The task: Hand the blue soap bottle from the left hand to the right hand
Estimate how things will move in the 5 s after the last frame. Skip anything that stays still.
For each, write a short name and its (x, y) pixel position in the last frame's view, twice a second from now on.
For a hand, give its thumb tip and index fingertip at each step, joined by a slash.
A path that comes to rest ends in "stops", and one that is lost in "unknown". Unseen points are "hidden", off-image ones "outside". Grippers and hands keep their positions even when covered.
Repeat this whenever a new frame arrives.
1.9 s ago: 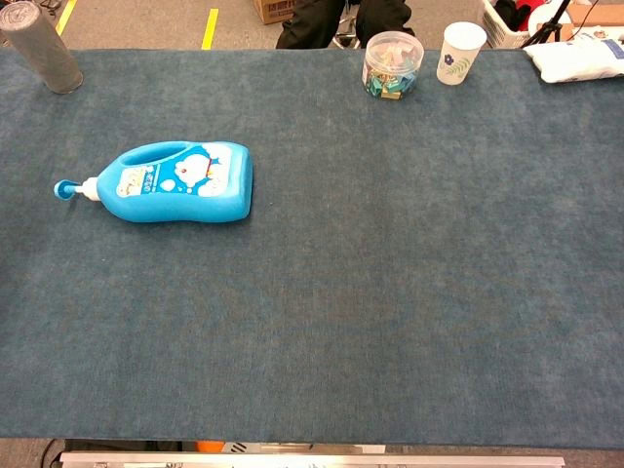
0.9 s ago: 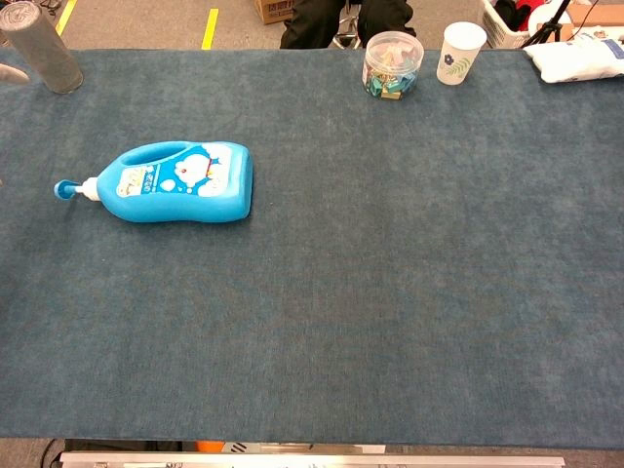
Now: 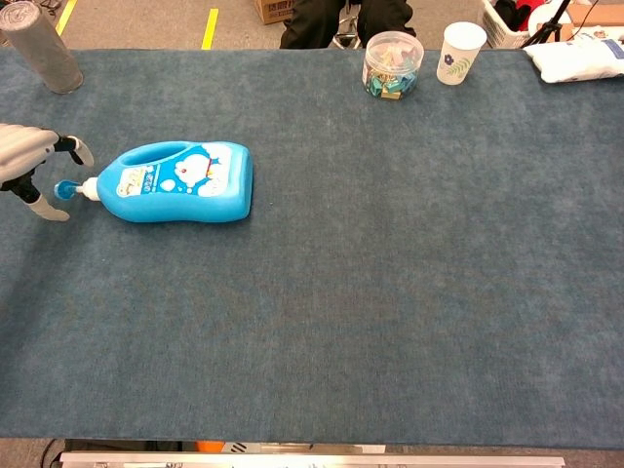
blue soap bottle: (170, 183) (170, 183) (177, 179) (180, 175) (176, 176) (170, 179) (174, 161) (191, 155) (215, 150) (231, 149) (239, 148)
left robot hand: (68, 217)/(92, 164) (94, 212)/(103, 156) (105, 203)/(115, 162) (101, 191)/(117, 150) (84, 168)/(105, 131) (70, 145)/(97, 115) (66, 121)/(96, 87) (77, 109)/(107, 77) (96, 103)/(127, 70) (109, 100)/(140, 66) (119, 98)/(149, 66)
right robot hand: outside outside outside outside outside outside (561, 119)/(527, 0) (475, 108)/(434, 0) (374, 99)/(331, 3) (295, 111)/(253, 19) (261, 117)/(229, 50)

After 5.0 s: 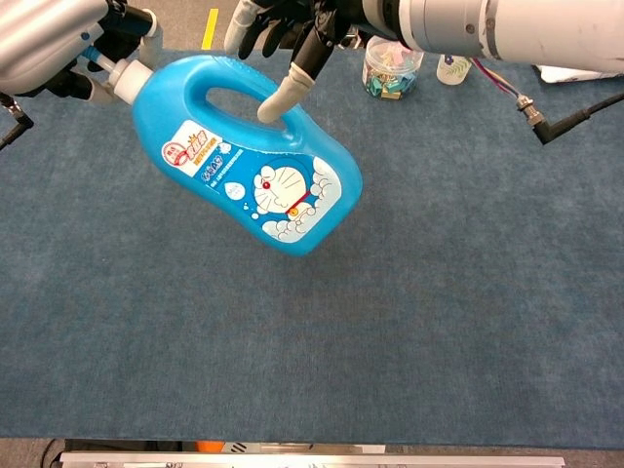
blue soap bottle: (239, 148) (239, 145) (241, 143) (243, 146) (248, 137) (252, 127) (253, 124) (253, 125) (253, 124) (260, 123) (268, 123)
left robot hand: (119, 98)/(149, 66) (120, 96)/(149, 63) (123, 94)/(152, 62) (127, 95)/(156, 65) (129, 96)/(158, 65) (136, 93)/(163, 60) (146, 97)/(181, 48) (151, 105)/(202, 9) (147, 105)/(199, 1) (138, 98)/(186, 0) (124, 89)/(166, 0)
right robot hand: (261, 117)/(229, 50) (254, 132)/(228, 56) (241, 121)/(222, 58) (232, 105)/(220, 61) (234, 89)/(222, 72) (238, 79)/(224, 77) (242, 80)/(226, 78) (242, 83)/(226, 80) (244, 82)/(228, 79) (251, 81)/(235, 78) (260, 81)/(245, 79)

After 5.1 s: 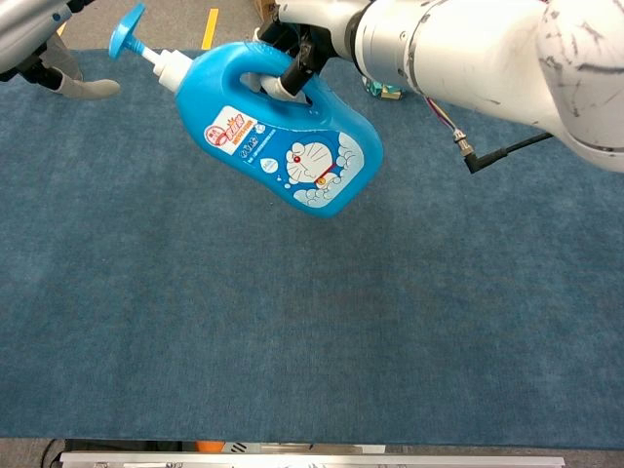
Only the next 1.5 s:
blue soap bottle: (270, 123) (291, 113) (305, 84) (337, 66)
left robot hand: (120, 88)/(161, 0) (80, 74)/(112, 0) (21, 72)/(44, 0) outside
right robot hand: (262, 81)/(247, 79) (287, 73)/(274, 70) (309, 33)/(297, 31) (360, 13)/(351, 9)

